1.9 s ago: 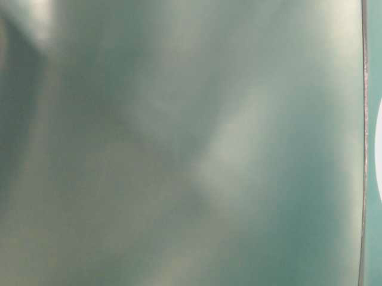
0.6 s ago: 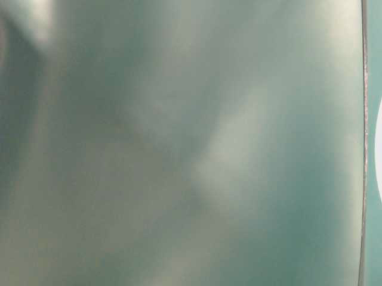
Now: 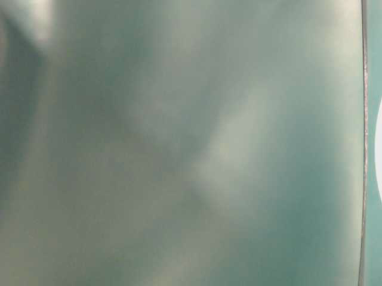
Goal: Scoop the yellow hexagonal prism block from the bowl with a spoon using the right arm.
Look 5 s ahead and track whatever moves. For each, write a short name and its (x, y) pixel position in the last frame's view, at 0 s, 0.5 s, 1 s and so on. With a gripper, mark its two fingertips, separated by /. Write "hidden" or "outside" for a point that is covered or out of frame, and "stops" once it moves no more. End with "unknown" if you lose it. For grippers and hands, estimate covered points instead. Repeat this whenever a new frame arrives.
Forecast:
red spoon: hidden hidden hidden hidden hidden hidden hidden hidden (358, 37) (373, 66) (378, 73)
robot's right gripper: outside outside outside outside outside outside outside outside (328, 6)/(325, 23) (358, 65)/(353, 76) outside/(378, 81)

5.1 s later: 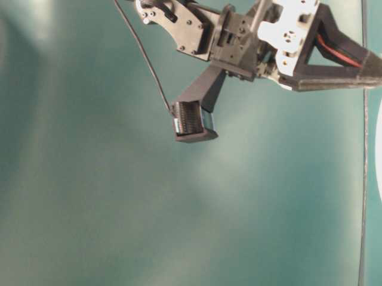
red spoon: (378, 73) (380, 98) (378, 126) (374, 135) (372, 95) (379, 68) (379, 68) hidden hidden (380, 143) (377, 148)
robot's right gripper: outside/(378, 87) outside (381, 136)/(369, 139) (356, 137)/(346, 139) (361, 82)/(356, 90) (367, 65)/(364, 73) (372, 65)/(368, 72) outside (381, 125)/(374, 125) (370, 149)/(361, 147) (367, 156)/(358, 154)

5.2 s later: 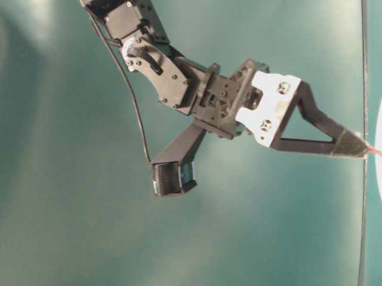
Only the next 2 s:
red spoon: (376, 151) (367, 159) (279, 145) (246, 132) (247, 119)
yellow hexagonal block: hidden (381, 214) (282, 182) (244, 162) (246, 151)
robot's right gripper: (359, 159)/(351, 156) (340, 160)/(333, 157) (261, 137)/(257, 137) (221, 105)/(221, 108) (229, 92)/(228, 97)

